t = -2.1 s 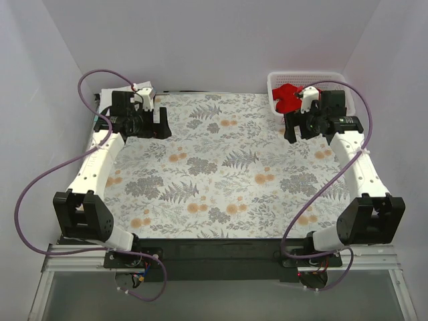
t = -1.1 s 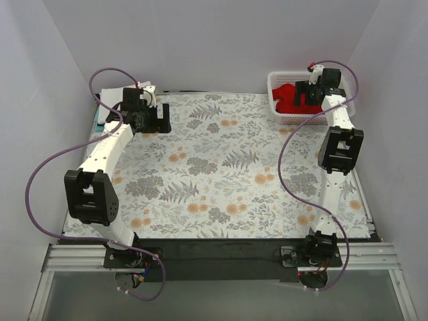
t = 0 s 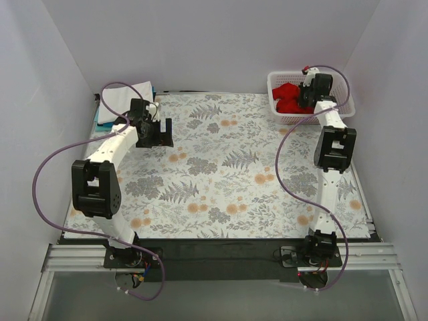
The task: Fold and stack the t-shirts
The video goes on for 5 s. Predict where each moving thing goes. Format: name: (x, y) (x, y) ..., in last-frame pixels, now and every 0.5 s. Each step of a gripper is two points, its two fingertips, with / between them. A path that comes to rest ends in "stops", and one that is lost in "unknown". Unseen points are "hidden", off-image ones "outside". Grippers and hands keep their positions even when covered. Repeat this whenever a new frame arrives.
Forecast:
red t-shirt: (295, 99) (293, 80) (264, 108) (220, 181) (217, 174) (213, 166) (216, 163) (221, 163) (226, 163) (237, 173) (232, 159)
robot's left gripper: (152, 147)/(173, 145) (154, 134)/(175, 130) (152, 125)/(173, 121) (174, 159)/(189, 171) (201, 198)/(205, 217) (181, 177)/(182, 178) (177, 155)/(185, 165) (201, 198)/(202, 211) (201, 198)/(201, 199) (186, 189)/(186, 190) (169, 153)/(175, 161)
robot's right gripper: (299, 99)/(299, 99) (313, 33)/(313, 33) (266, 65)/(274, 57) (259, 158)/(272, 148) (259, 169)/(268, 165) (258, 168)/(258, 168) (257, 163)/(257, 163) (257, 157)/(257, 157) (264, 154)/(264, 154) (268, 153)/(268, 153) (248, 135)/(256, 128)

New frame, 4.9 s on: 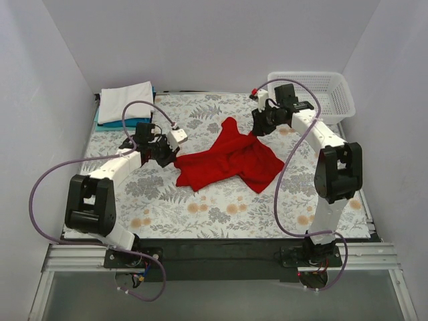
red t-shirt: (231, 159) (233, 157) (233, 157) (233, 157) (233, 157) (233, 157) (233, 157) (233, 157) (233, 157) (233, 157) (232, 149)
robot's left gripper: (174, 157)/(176, 160) (184, 165)/(188, 176) (192, 182)/(195, 193) (192, 186)/(195, 197) (194, 189)/(196, 198) (197, 189)/(197, 196) (199, 190)/(199, 197) (195, 184)/(195, 191) (198, 184)/(197, 192) (199, 187)/(199, 188) (181, 139)/(181, 140)
robot's right gripper: (252, 134)/(255, 132) (273, 141)/(285, 135) (277, 165)/(282, 163) (278, 167)/(281, 166) (281, 166)/(281, 166) (282, 164)/(282, 164) (283, 162)/(283, 162) (283, 163)/(283, 163) (283, 163)/(283, 163) (284, 162)/(284, 162) (294, 130)/(294, 130)

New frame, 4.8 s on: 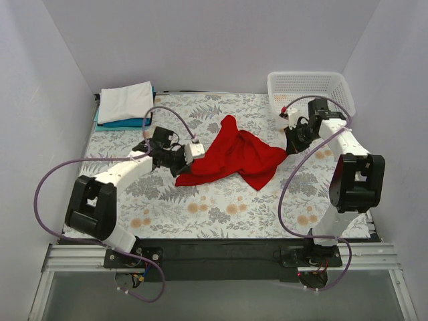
red t-shirt: (235, 156) (229, 143) (223, 126) (218, 119) (221, 178) (223, 198) (223, 200) (223, 193) (224, 197) (226, 203) (226, 204)
robot's left gripper: (191, 170)/(191, 171) (168, 117)/(169, 118) (133, 77)/(134, 78) (68, 78)/(71, 79) (73, 81)/(76, 81) (147, 129)/(148, 129) (161, 123)/(162, 123) (161, 122)/(162, 123) (165, 130)/(166, 131) (168, 182)/(168, 182) (170, 194)/(171, 195)
robot's right gripper: (287, 153)/(287, 153) (306, 100)/(306, 100) (332, 68)/(332, 68) (391, 73)/(391, 73) (362, 79)/(362, 79) (301, 138)/(301, 138) (294, 131)/(294, 131) (294, 126)/(294, 126) (297, 124)/(297, 124) (300, 146)/(300, 146) (300, 148)/(300, 148)

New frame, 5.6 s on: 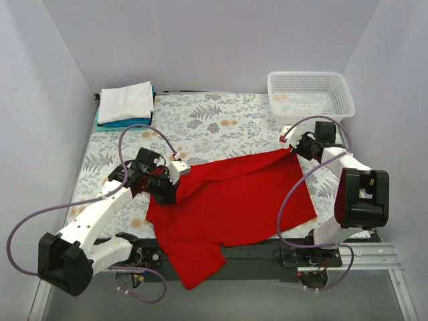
red t-shirt: (226, 205) (226, 205) (225, 204) (224, 202) (219, 190) (216, 186) stops
robot's left gripper: (176, 201)/(177, 202) (174, 204)/(177, 208) (160, 175)/(165, 178) (154, 172)/(162, 174) (153, 147)/(157, 148) (180, 144)/(188, 149) (191, 156)/(197, 162) (199, 159)/(203, 165) (200, 164)/(201, 166) (199, 165)/(199, 166) (196, 165)/(196, 165)
robot's right gripper: (301, 149)/(301, 149) (301, 155)/(302, 154) (306, 147)/(309, 141) (284, 158)/(286, 156) (282, 148)/(286, 144) (296, 148)/(300, 142) (296, 151)/(299, 145) (295, 153)/(297, 147) (297, 152)/(297, 151) (298, 151)/(298, 151) (301, 147)/(301, 147)

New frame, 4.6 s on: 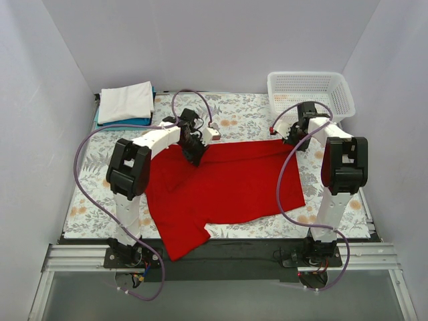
robot's left gripper: (198, 165)/(199, 166) (195, 166)/(196, 167) (192, 171)/(195, 175) (158, 162)/(162, 163) (161, 183)/(168, 186) (176, 183)/(181, 192) (175, 183)/(177, 186) (174, 180)/(174, 181) (175, 184)/(175, 184) (174, 188)/(175, 190) (157, 146)/(163, 148)
robot's right gripper: (298, 150)/(298, 150) (301, 150)/(301, 150) (299, 161)/(301, 153) (245, 146)/(246, 138) (201, 156)/(203, 145) (191, 164)/(193, 153) (192, 165)/(192, 164) (192, 163)/(192, 163) (192, 161)/(192, 161) (197, 170)/(197, 170) (231, 139)/(236, 132)

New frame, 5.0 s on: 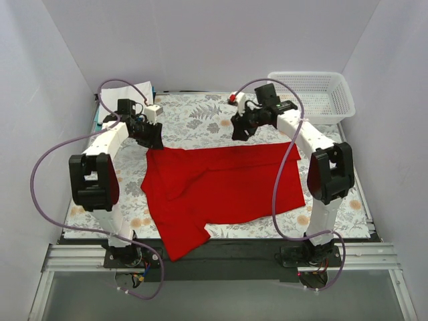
red t-shirt: (216, 189) (216, 189) (215, 180) (215, 177) (215, 177) (215, 177) (215, 177) (215, 177) (216, 177) stops
robot's left gripper: (157, 146)/(164, 148) (151, 152)/(156, 153) (151, 143)/(152, 144) (160, 134)/(164, 136) (192, 158)/(195, 160) (192, 167)/(195, 170) (178, 171)/(182, 173) (175, 171)/(179, 173) (167, 178)/(171, 180) (161, 204)/(165, 210) (162, 210)/(164, 219)
robot's right gripper: (231, 139)/(236, 131) (263, 148)/(267, 144) (268, 147)/(273, 143) (270, 142)/(279, 133) (285, 169)/(292, 163) (288, 174)/(293, 169) (287, 182)/(292, 177) (290, 185)/(290, 185) (302, 202)/(304, 199) (301, 207)/(306, 197) (295, 216)/(297, 207)

